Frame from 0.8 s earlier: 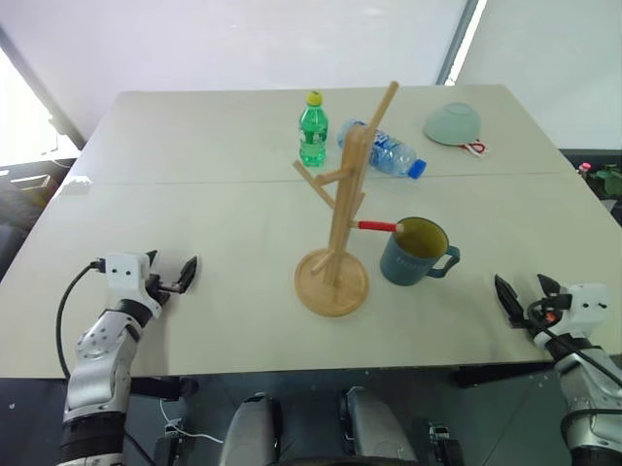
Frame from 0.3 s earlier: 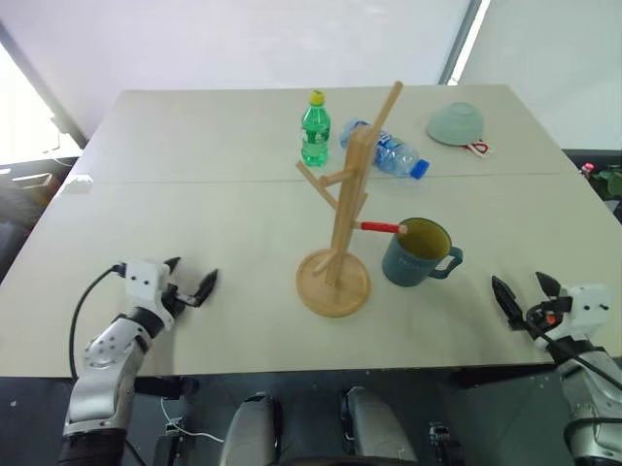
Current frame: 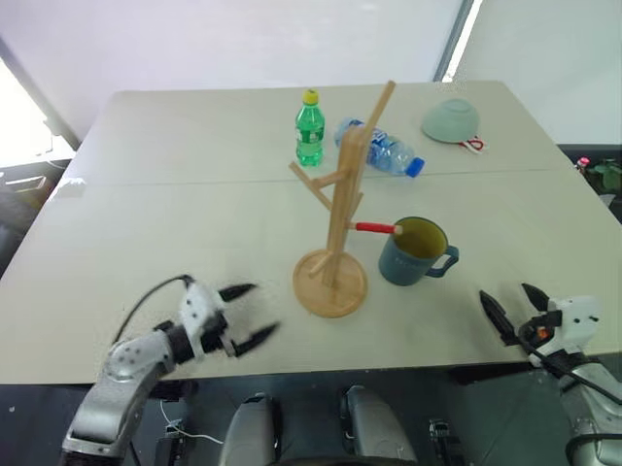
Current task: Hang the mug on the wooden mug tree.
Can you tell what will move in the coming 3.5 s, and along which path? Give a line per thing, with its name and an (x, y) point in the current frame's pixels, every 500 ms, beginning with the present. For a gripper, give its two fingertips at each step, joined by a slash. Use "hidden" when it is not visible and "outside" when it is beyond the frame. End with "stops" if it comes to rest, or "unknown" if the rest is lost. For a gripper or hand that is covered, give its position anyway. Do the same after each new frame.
blue mug with yellow interior: (417, 251) (417, 251) (417, 251) (422, 257) (421, 265) (404, 264) (388, 263) (377, 260)
left gripper: (258, 285)/(280, 323) (292, 289)/(310, 336) (305, 287)/(323, 337) (306, 282)/(325, 330) (302, 274)/(321, 322) (290, 261)/(309, 308) (278, 247)/(296, 294) (276, 241)/(294, 287)
right gripper: (480, 290)/(522, 283) (449, 279)/(488, 268) (435, 266)/(473, 255) (437, 263)/(457, 255) (439, 261)/(447, 253) (421, 245)/(428, 236) (403, 229)/(408, 219) (392, 221)/(397, 211)

